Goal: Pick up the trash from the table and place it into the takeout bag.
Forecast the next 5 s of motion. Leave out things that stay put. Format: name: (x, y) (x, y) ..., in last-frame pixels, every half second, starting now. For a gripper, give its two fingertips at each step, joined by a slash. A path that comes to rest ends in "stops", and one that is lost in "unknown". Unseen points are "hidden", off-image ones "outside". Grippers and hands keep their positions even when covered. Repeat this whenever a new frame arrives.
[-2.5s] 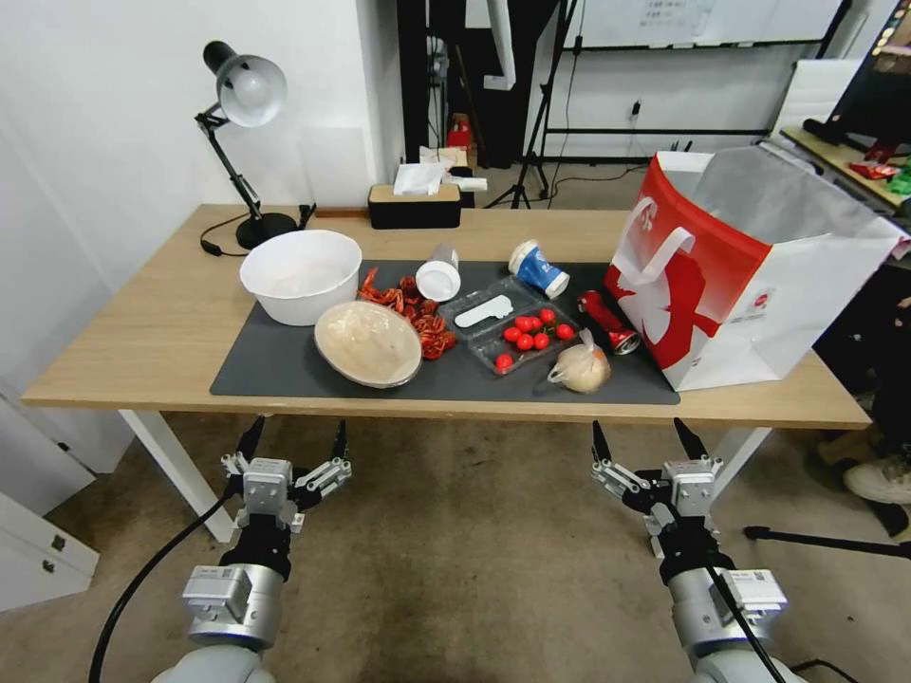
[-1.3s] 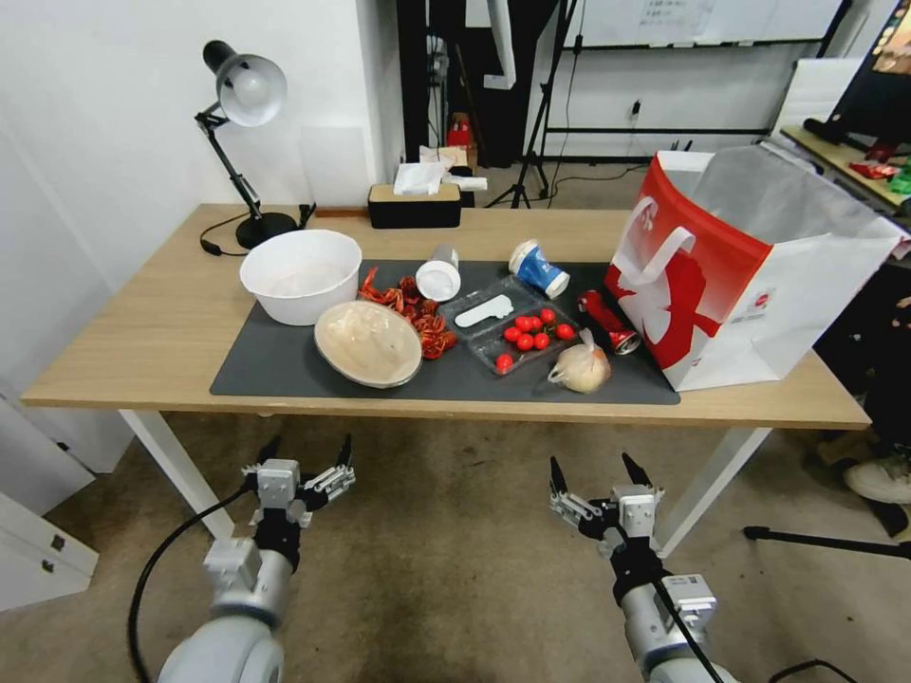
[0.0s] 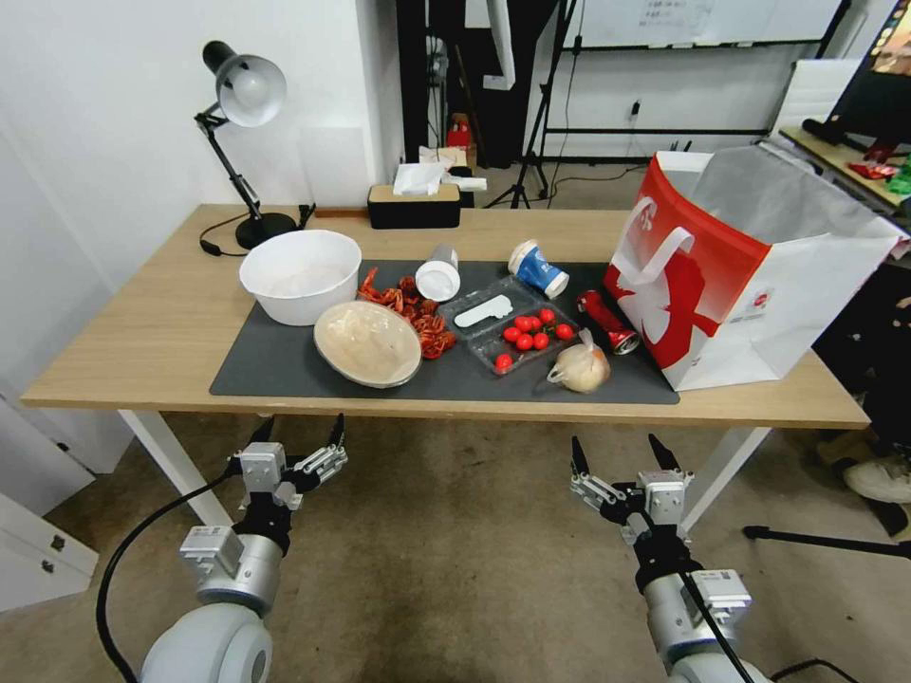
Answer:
small knotted plastic bag of food: (581, 366) (581, 366) (581, 366) (582, 364) (584, 361) (582, 358) (613, 251) (740, 168) hidden hidden hidden
robot's left gripper: (275, 418)/(341, 415) (276, 418)/(342, 415) (296, 422)/(360, 424) (293, 425)/(357, 426) (295, 426)/(359, 427) (292, 423)/(358, 424) (286, 422)/(352, 422) (286, 421)/(352, 421) (278, 416)/(347, 417) (275, 410)/(344, 411) (272, 409)/(341, 409)
robot's right gripper: (651, 434)/(576, 436) (646, 427)/(572, 430) (666, 351)/(594, 344) (628, 357)/(568, 353) (614, 368)/(561, 360) (597, 361)/(570, 357) (603, 272)/(599, 272) (781, 146)/(776, 145) (797, 166)/(754, 163) (826, 168)/(738, 162) (768, 172)/(687, 169)

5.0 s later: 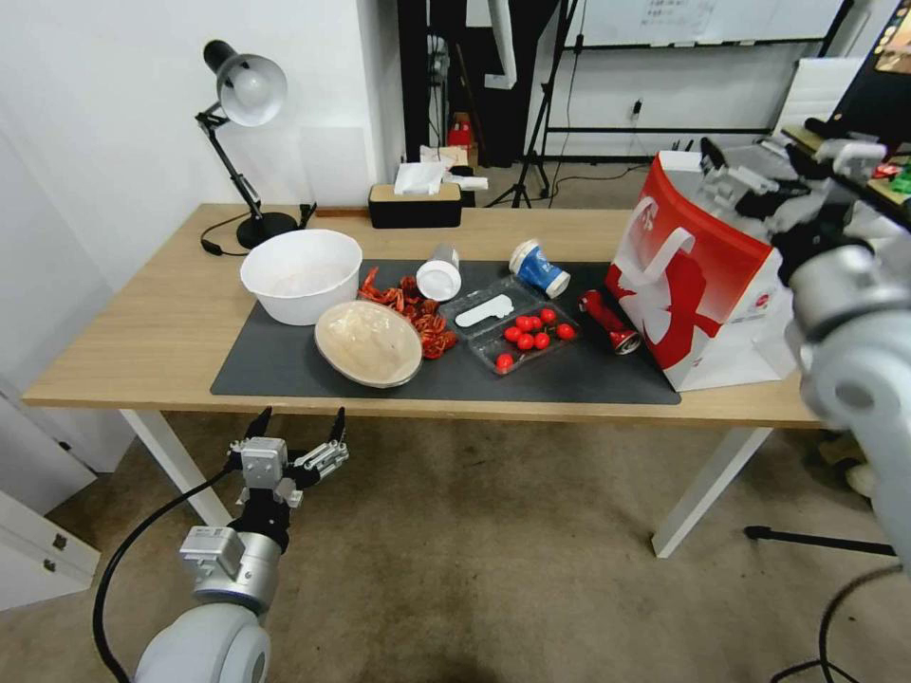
robot's right gripper: (768, 172)/(687, 169) (702, 383)/(630, 380) (692, 440)/(625, 435) (637, 368)/(570, 371) (619, 320)/(554, 315) (637, 305)/(577, 297) (631, 301)/(573, 294) (633, 301)/(576, 295) (638, 302)/(581, 296) (635, 307)/(579, 301) (631, 314)/(576, 309)

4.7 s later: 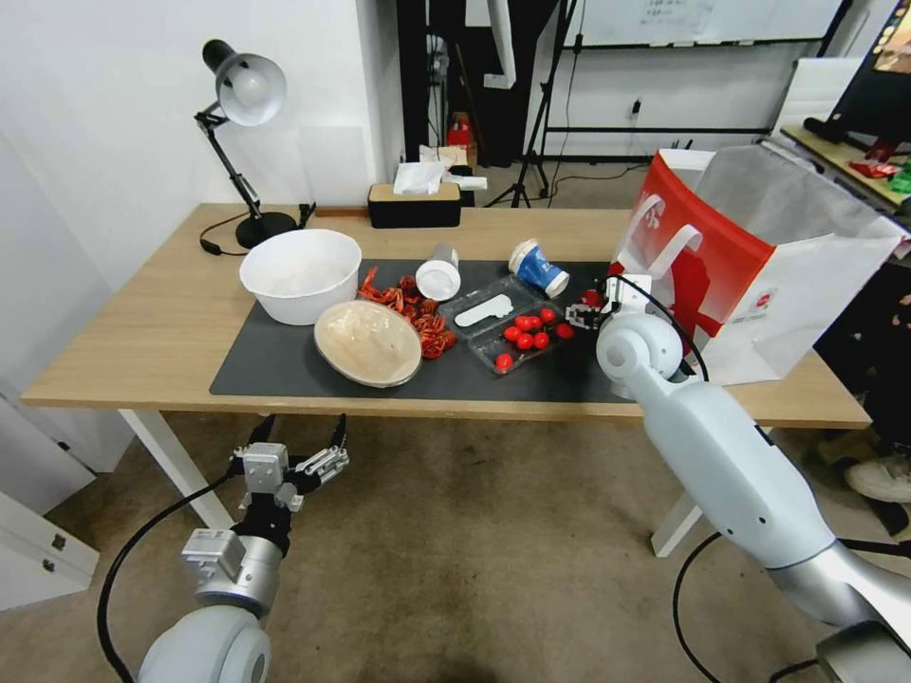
red soda can: (608, 322) (608, 322) (607, 322) (605, 318) (602, 292) (597, 243) (742, 117) (841, 116) hidden hidden hidden
robot's right gripper: (633, 311)/(577, 306) (630, 314)/(575, 308) (616, 312)/(585, 308) (602, 304)/(599, 303) (605, 269)/(604, 269) (592, 224)/(592, 224) (706, 75)/(706, 75) outside/(899, 103) (878, 144)/(812, 140) (889, 151)/(790, 145) (817, 157)/(734, 148)

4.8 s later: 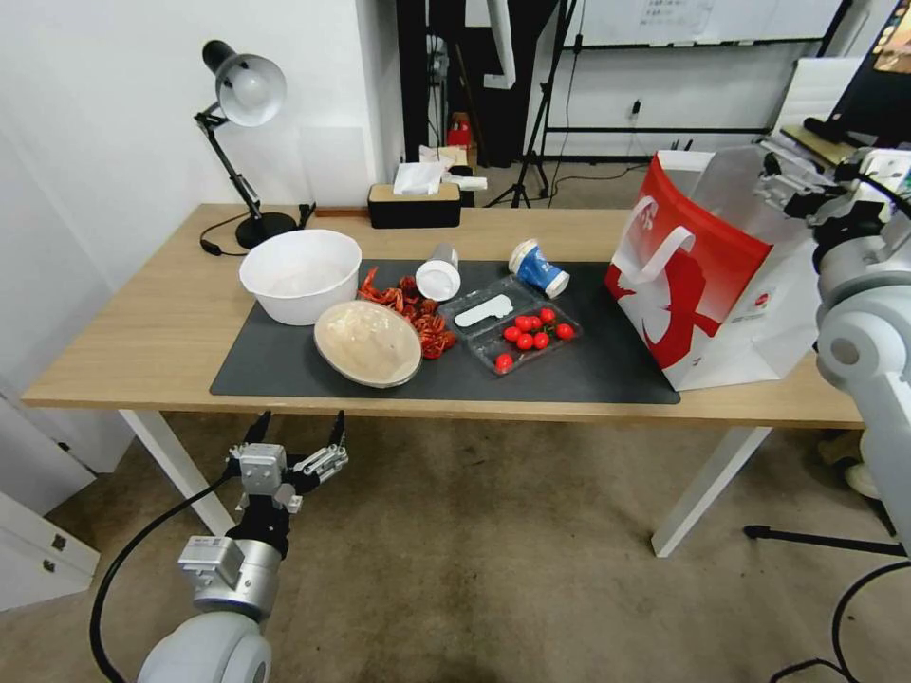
robot's right gripper: (862, 157)/(770, 149) (742, 226)/(667, 221) (694, 376)/(619, 376) (669, 452)/(599, 447) (663, 450)/(593, 446) (663, 440)/(593, 437) (606, 336)/(540, 343) (562, 264)/(502, 267) (569, 232)/(511, 233) (569, 227)/(515, 234) (577, 227)/(526, 237)

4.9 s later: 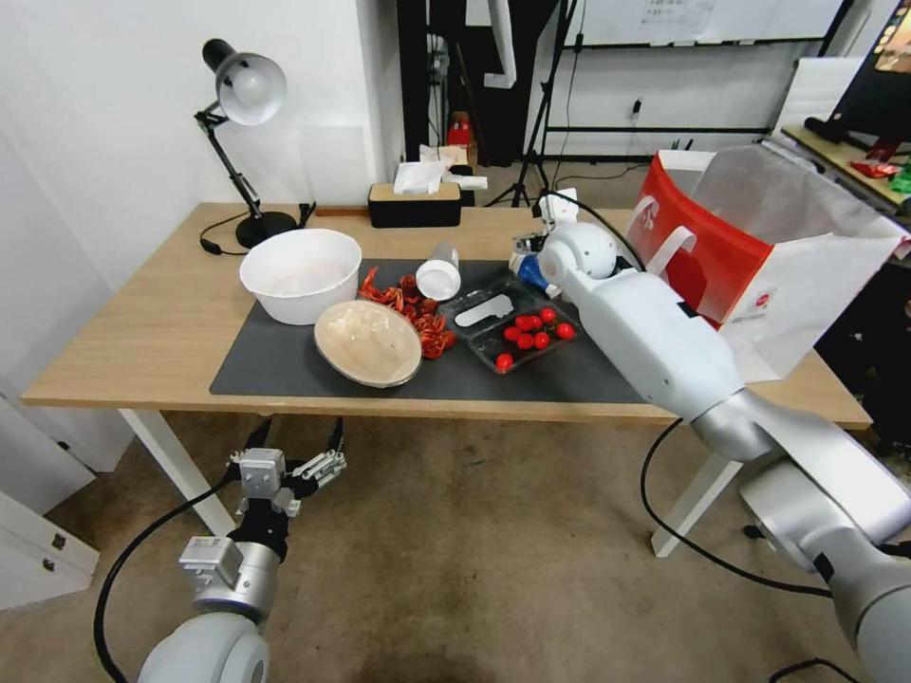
blue and white paper cup: (537, 270) (535, 272) (535, 272) (535, 272) (535, 272) (535, 272) (537, 269) (540, 262) (538, 236) (532, 198) (649, 124)
robot's right gripper: (575, 226)/(524, 236) (561, 235)/(512, 245) (555, 236)/(507, 246) (558, 240)/(510, 250) (550, 244)/(503, 253) (547, 250)/(506, 255) (551, 259)/(512, 263) (541, 256)/(527, 257) (546, 193)/(541, 193) (514, 180)/(508, 182) (666, 111)/(659, 113)

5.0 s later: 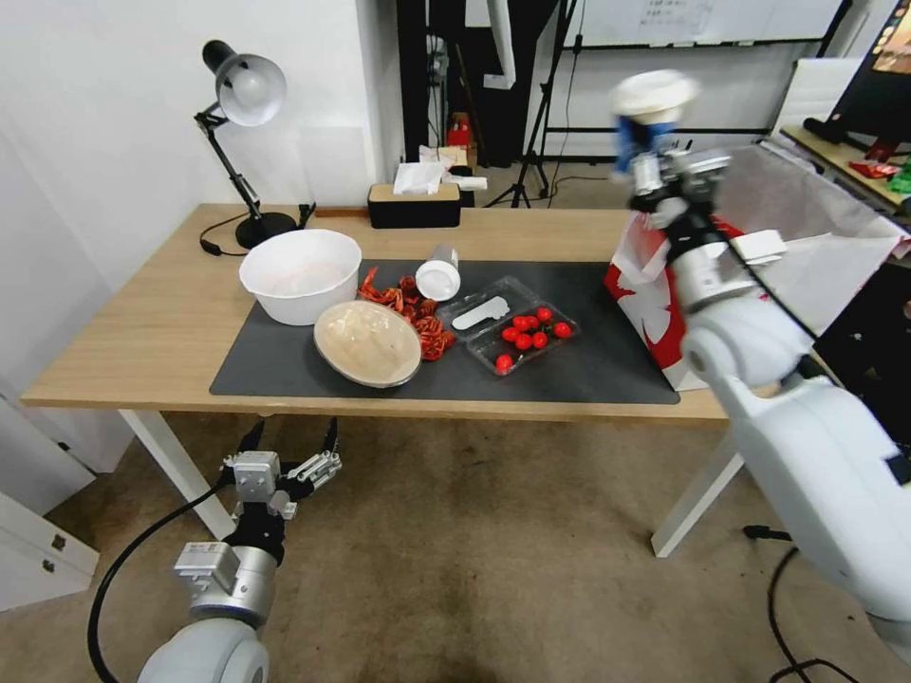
blue and white paper cup: (649, 124) (739, 139) (772, 145) hidden hidden hidden hidden hidden hidden hidden hidden
robot's left gripper: (266, 422)/(335, 420) (269, 420)/(338, 419) (270, 419)/(339, 418) (267, 417)/(337, 416) (265, 415)/(336, 414) (266, 414)/(336, 413) (267, 414)/(338, 414) (266, 414)/(336, 414) (264, 369)/(322, 358) (274, 343)/(312, 310) (315, 373)/(347, 339)
robot's right gripper: (666, 111)/(659, 113) (740, 127)/(733, 128) (798, 133)/(740, 135) (817, 144)/(723, 149) (795, 145)/(706, 146) (689, 280)/(620, 279) (659, 389)/(594, 390) (650, 419)/(587, 420) (648, 413)/(585, 414) (639, 392)/(575, 396) (641, 387)/(576, 393)

